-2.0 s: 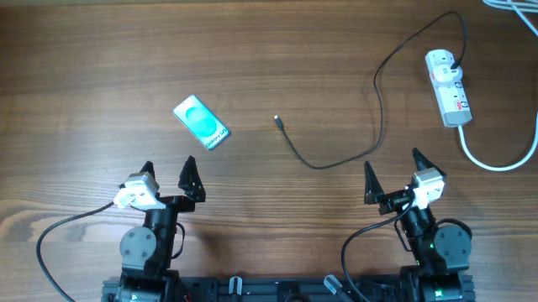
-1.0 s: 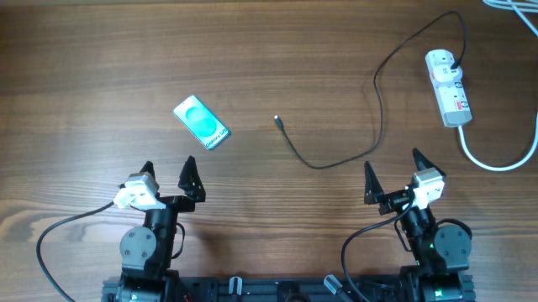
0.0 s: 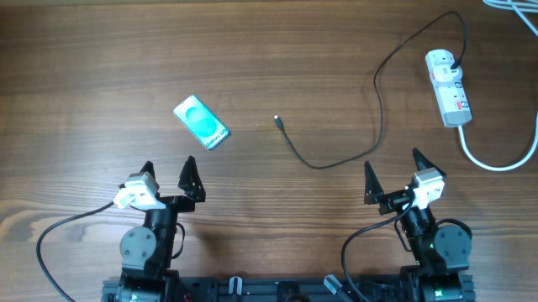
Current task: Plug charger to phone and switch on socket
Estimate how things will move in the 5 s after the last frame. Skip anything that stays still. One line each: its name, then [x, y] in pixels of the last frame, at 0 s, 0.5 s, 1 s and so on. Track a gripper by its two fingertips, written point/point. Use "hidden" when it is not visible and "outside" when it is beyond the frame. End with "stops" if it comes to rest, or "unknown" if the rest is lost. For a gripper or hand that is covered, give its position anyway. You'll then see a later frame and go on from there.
robot's left gripper: [151, 162]/[190, 157] [151, 162]/[190, 157] [151, 162]/[190, 157] [151, 162]/[190, 157] [151, 162]/[190, 157] [151, 162]/[190, 157] [151, 162]/[190, 157] [151, 162]/[189, 157] [141, 157]/[181, 151] [105, 135]/[157, 127] [160, 114]/[206, 102]

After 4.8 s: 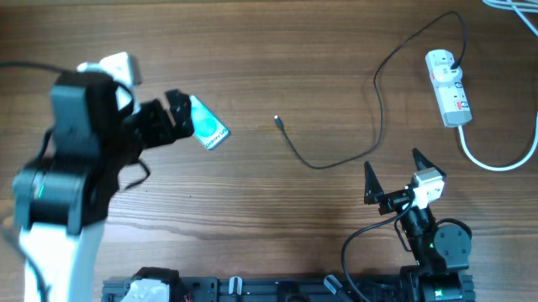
robot's left gripper: [137, 112]/[187, 100] [172, 115]/[207, 105] [189, 110]/[189, 110] [194, 113]/[198, 112] [185, 130]/[221, 111] [190, 133]/[221, 114] [190, 136]/[221, 117] [189, 133]/[220, 114] [189, 131]/[220, 112] stops

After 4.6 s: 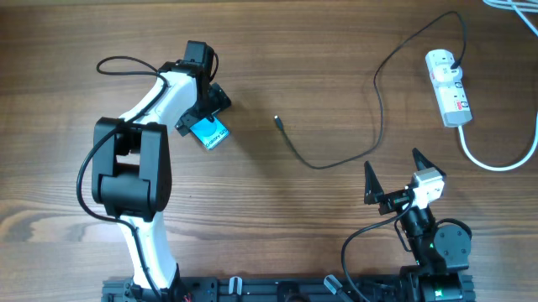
blue-screen Galaxy phone: [202, 122] [202, 122] [202, 122] [206, 123] [217, 125] [227, 126] [242, 113] [257, 110] [270, 117] stops
robot's left gripper: [188, 128]/[219, 108] [188, 128]/[219, 109] [188, 127]/[219, 108] [191, 127]/[214, 113] [194, 130]/[215, 118] [218, 131]/[237, 119] [240, 114]/[250, 97] [252, 115]/[262, 99] [267, 122]/[280, 107] stops
robot's right gripper: [367, 163]/[411, 150] [367, 163]/[411, 150] [367, 163]/[411, 150] [367, 163]/[411, 150] [367, 163]/[411, 150] [367, 163]/[411, 150] [358, 166]/[398, 150] [338, 99]/[363, 94] [265, 130]/[293, 125] [262, 131]/[273, 130] [272, 131]/[273, 131]

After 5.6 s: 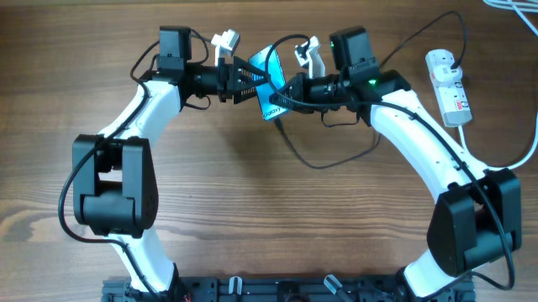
blue-screen Galaxy phone: [271, 83] [258, 65] [265, 42] [264, 43] [263, 44] [262, 42] [261, 39] [255, 34] [249, 57] [252, 78] [259, 97]
robot's left gripper: [269, 87]/[270, 79] [272, 59]/[271, 58] [271, 49]/[270, 47] [268, 31]/[267, 28] [272, 34]/[272, 32] [274, 36]/[274, 34] [273, 37]/[273, 35] [270, 36]/[270, 36] [257, 48]/[257, 47] [264, 109]/[264, 107] [275, 107]/[275, 106]
robot's right gripper: [270, 98]/[271, 98] [261, 86]/[261, 86] [267, 65]/[267, 66] [267, 67]/[267, 68] [267, 68]/[267, 68] [266, 65]/[266, 65] [265, 62]/[265, 62] [263, 60]/[266, 63] [285, 78]/[297, 85] [314, 121]/[342, 121] [325, 154]/[341, 153]

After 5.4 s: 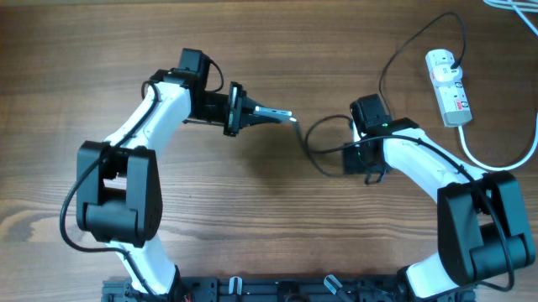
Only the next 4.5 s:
blue-screen Galaxy phone: [264, 112] [270, 119] [274, 122] [274, 121] [269, 117] [265, 115] [261, 112] [258, 111] stops
black charger cable: [385, 103] [388, 104] [389, 104] [390, 104] [390, 104] [397, 105] [400, 105] [401, 105] [404, 105] [406, 106]
robot's left gripper: [280, 118]/[280, 116] [288, 128]/[288, 126] [288, 128]/[288, 126] [288, 127]/[288, 126] [283, 123]/[283, 122] [278, 120]/[278, 118] [273, 116]/[273, 115] stops
robot's right gripper: [351, 168]/[370, 167] [375, 165]/[405, 170] [344, 148]/[365, 150] [316, 158]/[330, 154] [341, 168]/[350, 167] [379, 175]/[384, 175] [357, 153]/[369, 154] [318, 149]/[328, 144] [349, 152]/[359, 149] [346, 146]/[349, 144]

